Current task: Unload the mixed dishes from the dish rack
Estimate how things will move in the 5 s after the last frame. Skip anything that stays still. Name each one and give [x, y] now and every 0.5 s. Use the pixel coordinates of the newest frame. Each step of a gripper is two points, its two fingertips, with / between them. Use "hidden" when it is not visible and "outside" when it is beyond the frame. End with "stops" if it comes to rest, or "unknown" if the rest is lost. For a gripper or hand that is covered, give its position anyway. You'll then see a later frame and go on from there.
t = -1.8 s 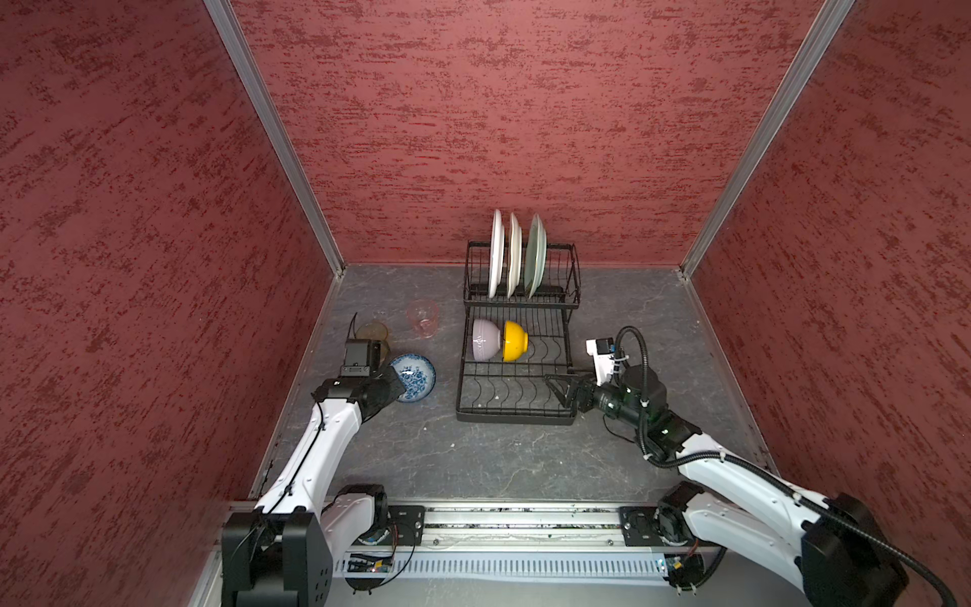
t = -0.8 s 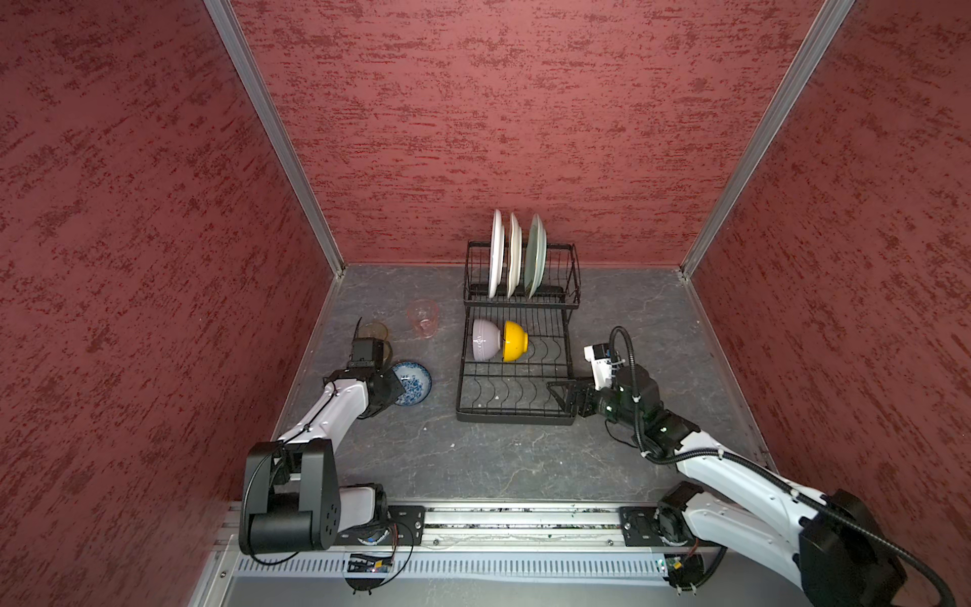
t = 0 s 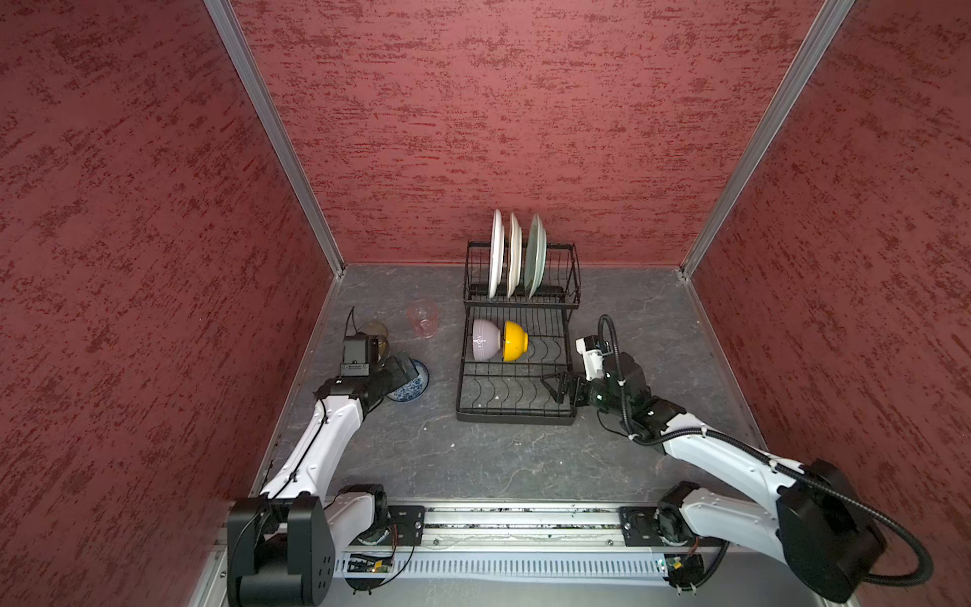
robot's left gripper: [381, 385]/[413, 365] [392, 387]/[423, 368] [402, 377]/[434, 361] [403, 375]/[434, 359] [412, 375]/[444, 360] [412, 374]/[443, 359] [412, 373]/[443, 358] stops
robot's right gripper: [542, 378]/[568, 377] [539, 373]/[565, 374] [522, 371]/[550, 368] [511, 367]/[539, 363] [503, 357]/[530, 353] [502, 350]/[529, 346] [502, 352]/[526, 348] [505, 350]/[526, 346] [506, 349]/[527, 344] [506, 348]/[528, 342] [513, 347]/[535, 341]

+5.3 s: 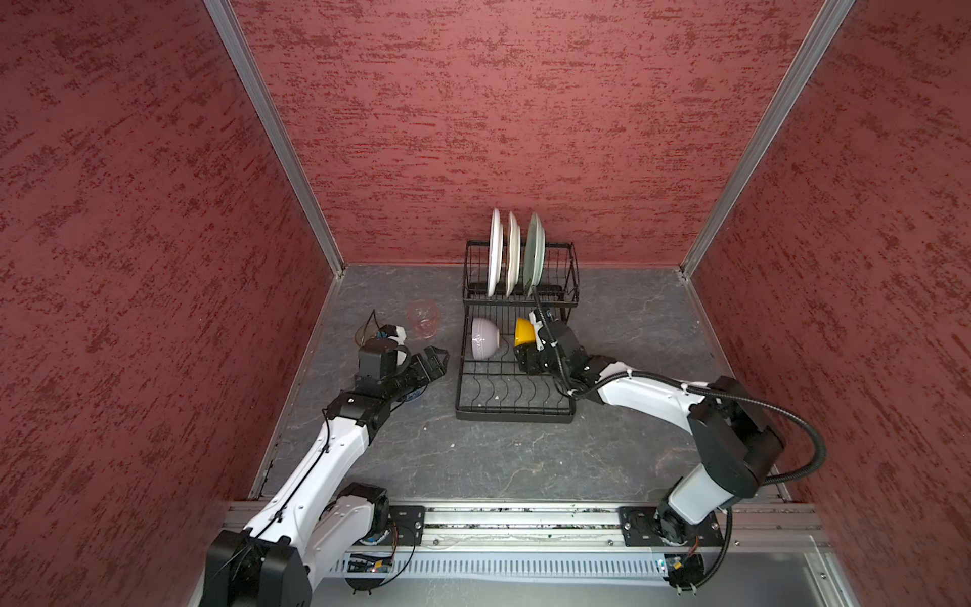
yellow bowl: [526, 337] [532, 349] [524, 354] [516, 356] [510, 361] [505, 365] [506, 364] [504, 362] [480, 360] [422, 363] [415, 370]
robot's left gripper: [419, 369]/[448, 354] [429, 372]/[456, 358] [454, 377]/[482, 367] [472, 371]/[498, 363] [480, 369]/[498, 363] [486, 365]/[498, 361] [491, 366]/[496, 364] [491, 366]/[492, 365] [472, 366]/[474, 365] [406, 374]/[408, 372] [389, 388]/[391, 387]
robot's right gripper: [517, 348]/[539, 344] [523, 357]/[544, 356] [522, 367]/[539, 365] [518, 366]/[531, 364] [514, 372]/[525, 370] [510, 377]/[519, 375] [510, 373]/[519, 372] [508, 374]/[521, 372] [512, 372]/[530, 369] [530, 366]/[554, 360] [539, 366]/[567, 359]

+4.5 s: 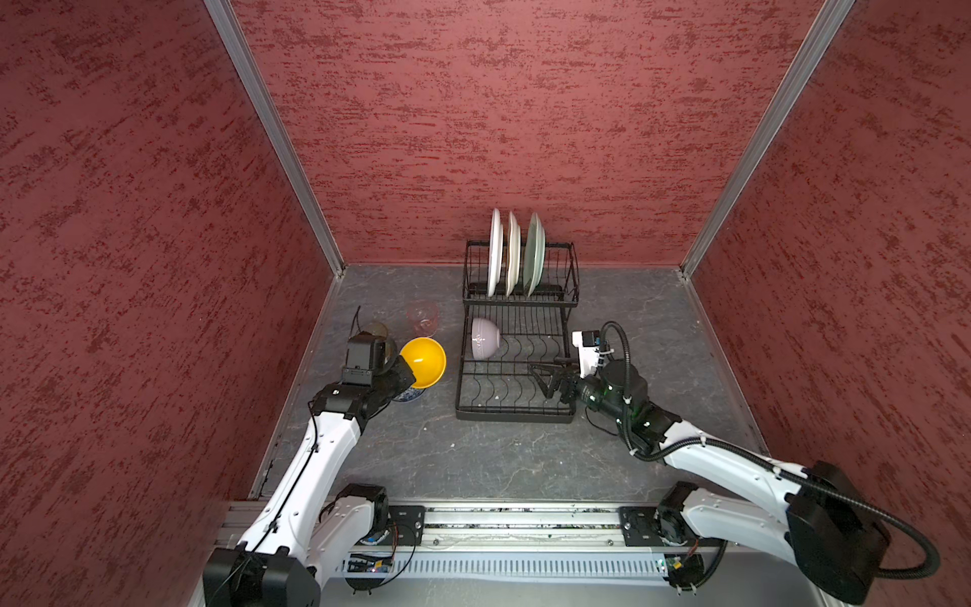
yellow bowl: [422, 363] [415, 370] [408, 378] stops
robot's left gripper: [406, 374]/[408, 372] [389, 388]/[391, 387] [389, 393]/[391, 391] [376, 398]/[400, 382] [379, 382]/[410, 359] [404, 370]/[435, 352] [416, 366]/[446, 351] stops
robot's right gripper: [530, 366]/[554, 360] [539, 366]/[567, 359] [541, 367]/[569, 360] [539, 370]/[567, 363] [533, 369]/[562, 364] [512, 361]/[541, 357] [492, 353]/[520, 349] [477, 346]/[505, 339] [468, 347]/[497, 339] stops

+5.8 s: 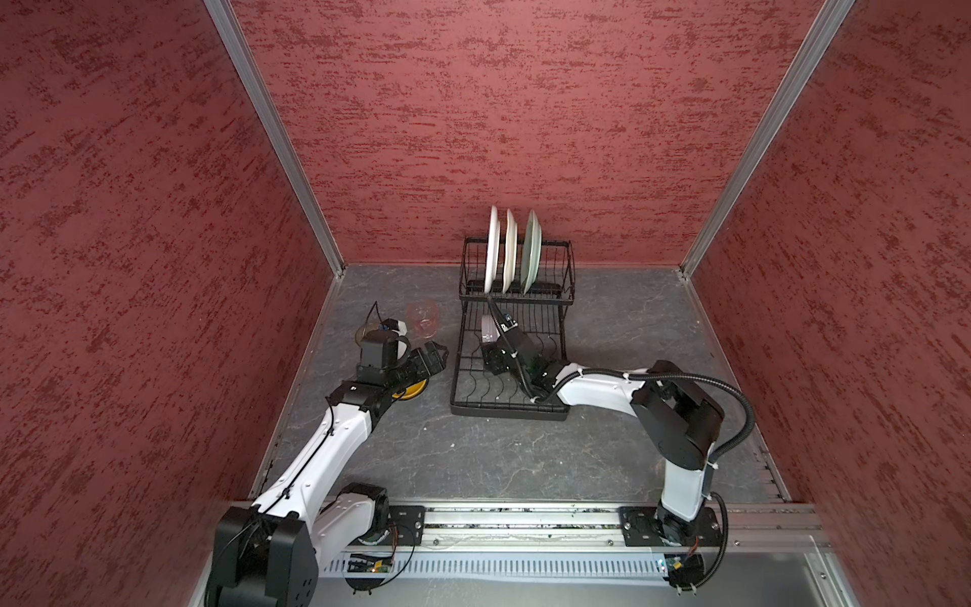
lilac bowl: [493, 334] [501, 344] [508, 354] [504, 357] [499, 361] [502, 360] [494, 362] [434, 360] [408, 372] stops
robot's left gripper: [417, 365]/[447, 351] [425, 365]/[454, 351] [456, 373]/[485, 364] [471, 370]/[495, 360] [487, 363]/[494, 360] [491, 363]/[493, 362] [484, 369]/[486, 368] [416, 366]/[419, 365] [384, 388]/[386, 386] [383, 388]/[385, 386] [375, 389]/[398, 374]
robot's right gripper: [484, 344]/[510, 336] [496, 350]/[522, 345] [502, 361]/[524, 357] [502, 365]/[520, 361] [498, 369]/[515, 365] [503, 364]/[520, 361] [501, 368]/[526, 362] [516, 359]/[545, 351] [518, 362]/[548, 352] stops

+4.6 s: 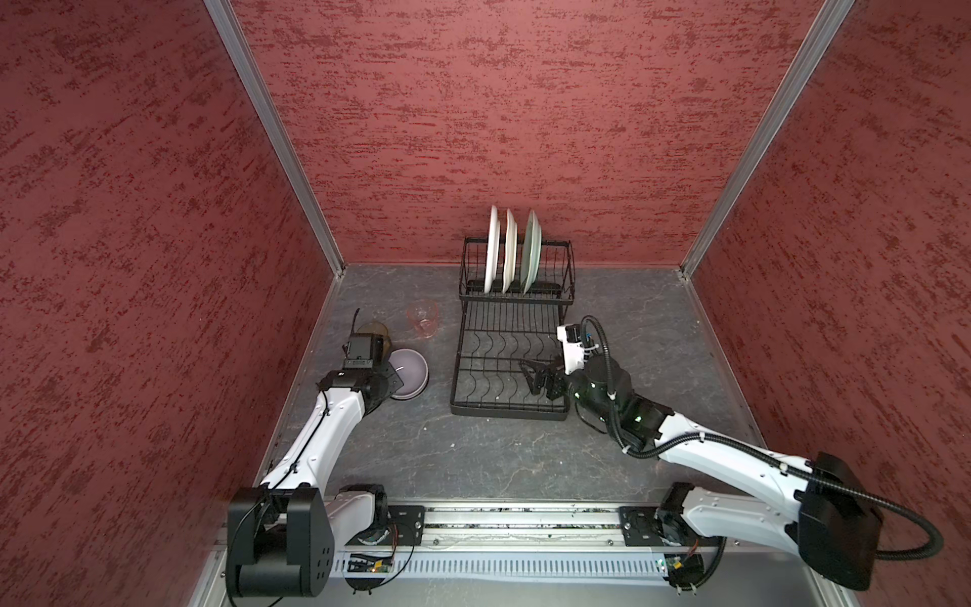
robot's left gripper: [384, 388]/[386, 386] [374, 387]/[400, 370] [396, 359]/[432, 344] [438, 305]/[472, 297] [460, 285]/[486, 281] [472, 276]/[493, 274] [484, 269]/[502, 270] [488, 266]/[499, 267] stops
robot's right gripper: [521, 360]/[552, 351] [522, 362]/[554, 353] [524, 356]/[556, 348] [538, 357]/[571, 350] [550, 364]/[583, 359] [554, 367]/[587, 362] [556, 367]/[589, 363] [557, 367]/[591, 364] stops

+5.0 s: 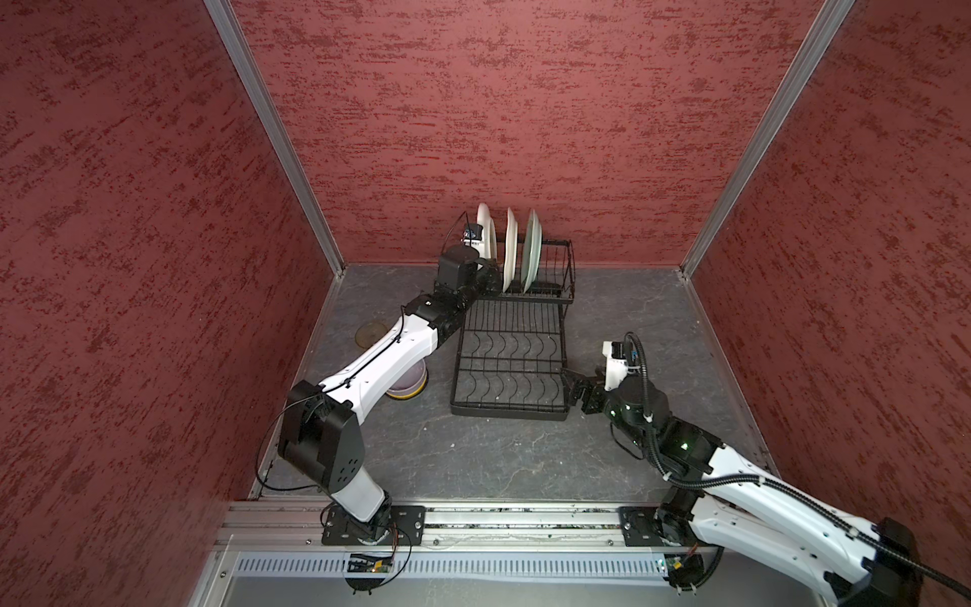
white plate with red pattern: [485, 246] [489, 247] [489, 244] [486, 235] [479, 227] [465, 244] [454, 280] [471, 320] [494, 342] [518, 360] [537, 375]
robot's left gripper: [490, 261]/[495, 261] [492, 262]/[497, 263] [492, 262]/[497, 263] [491, 253]/[497, 254] [482, 250]/[488, 251] [468, 264]/[474, 265] [452, 302]/[458, 303] [466, 343]/[471, 345] [499, 377]/[503, 381] [518, 390]/[522, 395] [530, 398]/[533, 403]

